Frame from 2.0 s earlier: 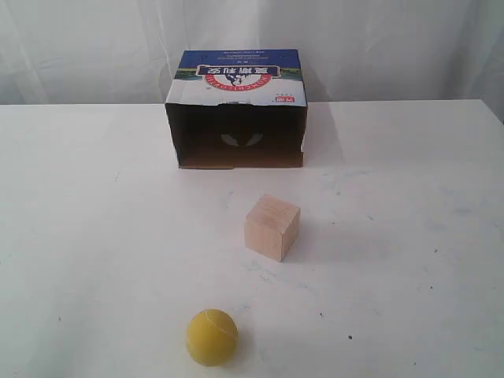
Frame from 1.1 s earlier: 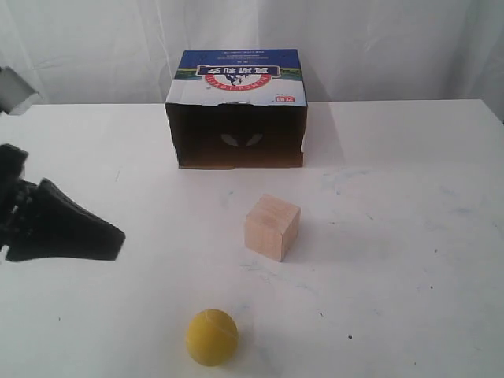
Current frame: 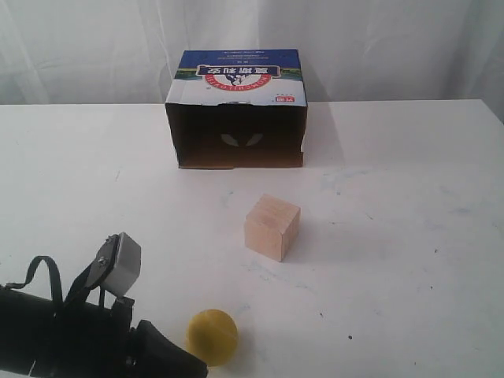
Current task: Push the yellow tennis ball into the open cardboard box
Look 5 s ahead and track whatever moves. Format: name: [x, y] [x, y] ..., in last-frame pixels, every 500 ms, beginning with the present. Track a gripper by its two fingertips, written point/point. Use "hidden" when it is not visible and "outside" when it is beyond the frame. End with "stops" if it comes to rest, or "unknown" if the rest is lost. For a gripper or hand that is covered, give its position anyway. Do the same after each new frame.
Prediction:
yellow tennis ball: [212, 337] [212, 337] [212, 337] [212, 337] [212, 337] [212, 337] [211, 335] [210, 332] [211, 328] [207, 315] [202, 301]
robot's left gripper: [203, 375]/[204, 376] outside outside [198, 373]/[199, 376] [202, 358]/[203, 360] [201, 356]/[202, 359] [196, 352]/[197, 355] [195, 350]/[196, 352] [194, 347]/[196, 350] [195, 310]/[196, 312] [188, 294]/[190, 296]
robot's right gripper: outside outside outside [397, 217]/[397, 217] [256, 288]/[256, 288] [224, 324]/[224, 324] [221, 318]/[221, 318] [224, 307]/[224, 307] [213, 288]/[213, 288] [214, 284]/[214, 284] [202, 254]/[202, 254]

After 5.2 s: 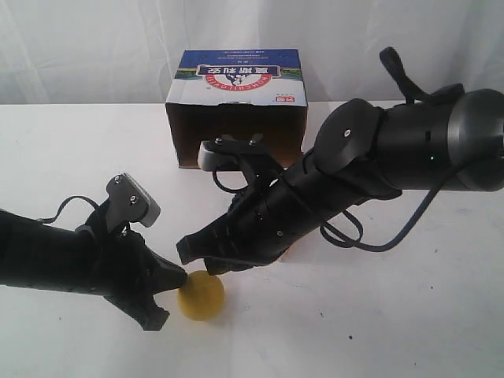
yellow tennis ball: [200, 295] [187, 289] [191, 297] [187, 263] [180, 233] [168, 211] [156, 187] [149, 169] [147, 162] [154, 175] [160, 187]
robot's left gripper: [184, 281]/[186, 283] [167, 279]/[168, 281] [164, 287]/[166, 288] [146, 284]/[148, 286] [161, 274]/[163, 275] [177, 240]/[179, 241] [127, 194]/[129, 194] [135, 136]/[137, 137] [152, 141]/[153, 141] [161, 155]/[162, 156] [172, 203]/[173, 203]
robot's right gripper: [207, 269]/[207, 269] [213, 300]/[213, 300] [200, 310]/[200, 310] [198, 306]/[198, 306] [197, 296]/[197, 296] [185, 270]/[185, 270] [193, 286]/[193, 286] [198, 316]/[198, 316] [198, 318]/[199, 318] [197, 307]/[197, 307] [195, 297]/[195, 297]

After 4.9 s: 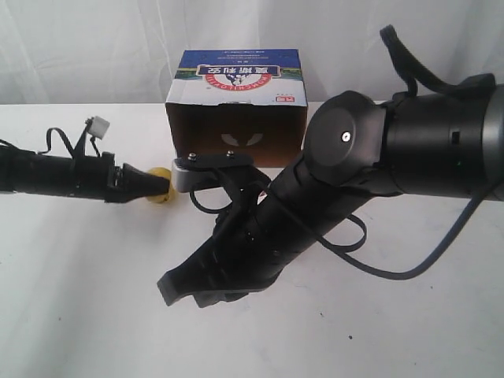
yellow tennis ball: [159, 186] [162, 193] [158, 191] [150, 180] [158, 184] hidden hidden hidden hidden hidden hidden
robot's left gripper: [171, 189]/[171, 189] [178, 211]/[178, 211] [159, 140]/[160, 141] [147, 174]/[148, 175] [154, 173]/[155, 174] [159, 175]/[160, 175] [161, 172]/[162, 173] [174, 171]/[175, 171] [175, 172]/[176, 172] [176, 167]/[177, 167] [177, 167]/[178, 167]
robot's right gripper: [195, 300]/[196, 300] [194, 291]/[194, 291] [192, 276]/[193, 276] [194, 277]/[194, 276] [186, 267]/[187, 267] [122, 251]/[122, 251] [137, 244]/[137, 244] [148, 253]/[148, 253] [157, 242]/[157, 242] stops

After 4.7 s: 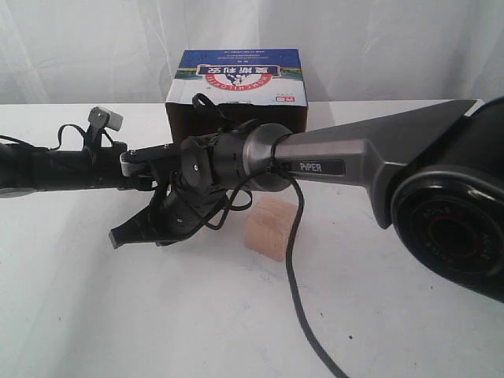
robot's left gripper: [177, 166]/[178, 167] [177, 167]/[178, 167] [176, 167]/[177, 168] [176, 167]/[177, 168] [176, 167]/[177, 168] [159, 167]/[160, 167] [50, 109]/[53, 110] outside outside outside outside
robot's right gripper: [154, 243]/[154, 243] [177, 202]/[177, 202] [193, 161]/[193, 161] [205, 177]/[205, 177] [250, 170]/[250, 170] [258, 153]/[258, 153] [364, 144]/[364, 144] outside [436, 2]/[436, 1] [445, 22]/[445, 22] outside

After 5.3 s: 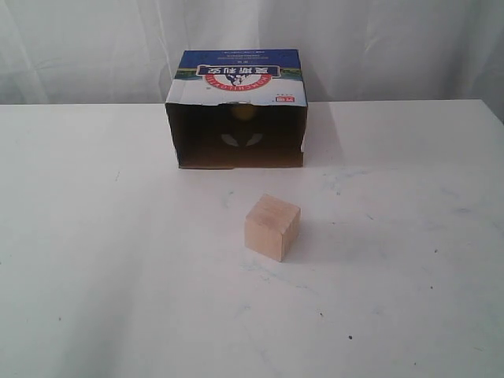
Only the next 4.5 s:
yellow tennis ball: [243, 108] [232, 115] [217, 115] [215, 109] [229, 107] [232, 108] [223, 109] [209, 111] [208, 108] [214, 103]

